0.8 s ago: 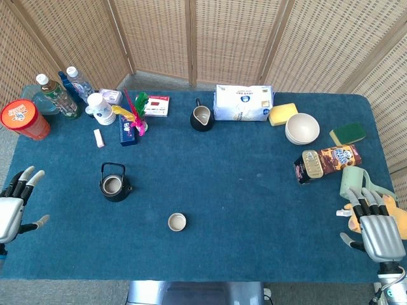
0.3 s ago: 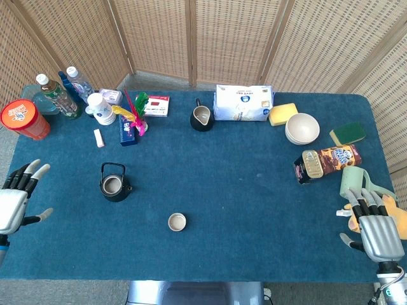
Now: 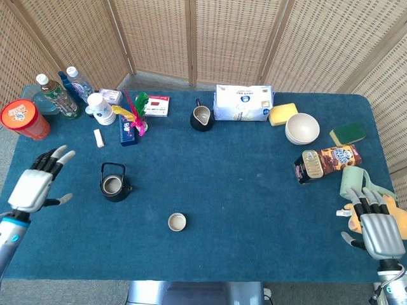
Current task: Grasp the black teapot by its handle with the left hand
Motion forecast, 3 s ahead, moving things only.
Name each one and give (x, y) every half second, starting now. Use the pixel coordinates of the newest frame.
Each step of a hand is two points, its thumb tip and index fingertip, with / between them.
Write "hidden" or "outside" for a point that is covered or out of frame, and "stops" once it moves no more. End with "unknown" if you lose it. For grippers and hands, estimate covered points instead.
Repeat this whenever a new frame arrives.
black teapot: (115, 184) (115, 184) (115, 184) (115, 184) (115, 184) (120, 181) (129, 187)
left robot hand: (71, 195)/(74, 152) (100, 179)/(109, 139) (114, 174)/(123, 138) (121, 172)/(128, 146) (121, 173)/(120, 164) (128, 179)/(122, 171) (140, 191)/(133, 182)

